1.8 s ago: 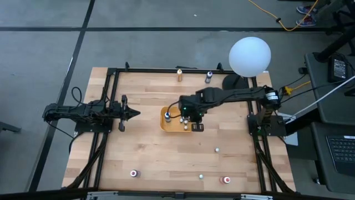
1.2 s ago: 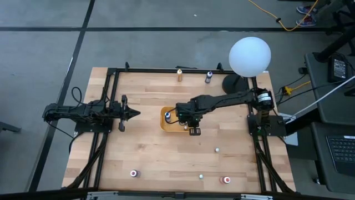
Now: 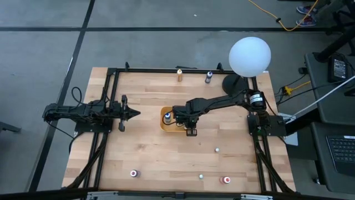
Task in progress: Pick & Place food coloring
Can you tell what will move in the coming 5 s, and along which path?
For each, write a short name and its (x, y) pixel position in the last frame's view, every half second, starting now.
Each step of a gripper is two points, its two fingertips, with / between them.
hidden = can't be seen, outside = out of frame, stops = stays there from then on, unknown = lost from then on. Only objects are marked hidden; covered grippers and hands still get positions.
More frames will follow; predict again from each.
robot's right gripper: (189, 126)/(189, 123) (189, 125)/(189, 122) (189, 127)/(189, 122) (190, 126)/(190, 121) (192, 116)/(192, 110) (221, 135)/(221, 128) (227, 144)/(227, 137) (225, 153)/(225, 142) (218, 154)/(219, 144) (216, 154)/(217, 147) (216, 153)/(217, 150)

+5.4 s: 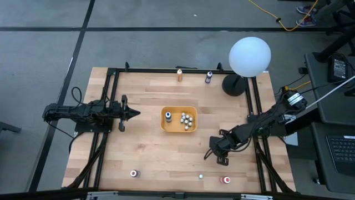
robot's right gripper: (217, 153)/(218, 151) (221, 145)/(221, 142) (209, 134)/(209, 131) (193, 123)/(193, 120) (184, 123)/(184, 120) (182, 125)/(182, 123) (181, 128)/(181, 125) (182, 125)/(182, 123) stops

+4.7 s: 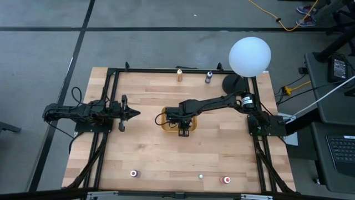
robot's right gripper: (182, 126)/(183, 122) (182, 127)/(182, 120) (193, 121)/(193, 113) (220, 143)/(217, 134) (216, 164)/(212, 157) (205, 176)/(201, 164) (199, 182)/(199, 170) (203, 182)/(203, 172) (201, 181)/(202, 170) (201, 180)/(202, 172) (201, 178)/(202, 175)

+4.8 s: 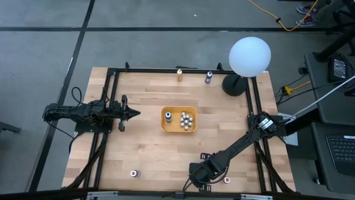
robot's right gripper: (202, 179)/(202, 174) (203, 179)/(203, 176) (206, 169)/(206, 166) (204, 151)/(204, 149) (190, 126)/(190, 124) (182, 119)/(182, 116) (179, 116)/(179, 113) stops

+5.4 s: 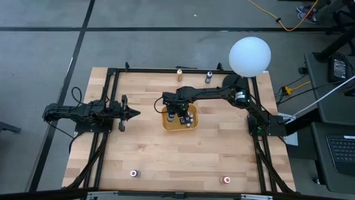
robot's right gripper: (181, 115)/(180, 112) (181, 114)/(181, 112) (180, 114)/(179, 111) (178, 112)/(177, 108) (173, 108)/(172, 104) (191, 116)/(190, 112) (218, 110)/(217, 106) (209, 97)/(210, 92) (199, 75)/(201, 67) (203, 71)/(206, 64) (209, 74)/(213, 68)

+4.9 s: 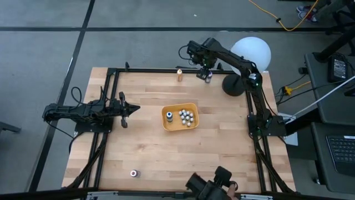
dark purple food coloring bottle: (209, 77) hidden (209, 77) (209, 77) (209, 77) (205, 79) (198, 81) (192, 89) (189, 111) (188, 119) hidden
robot's right gripper: (207, 73)/(211, 66) (212, 80)/(215, 73) (209, 77)/(213, 71) (207, 77)/(211, 71) (210, 78)/(213, 74) (210, 78)/(212, 75) (193, 73)/(195, 70) (200, 88)/(200, 83) (198, 115)/(198, 110) (193, 120)/(193, 115) (184, 121)/(183, 116)

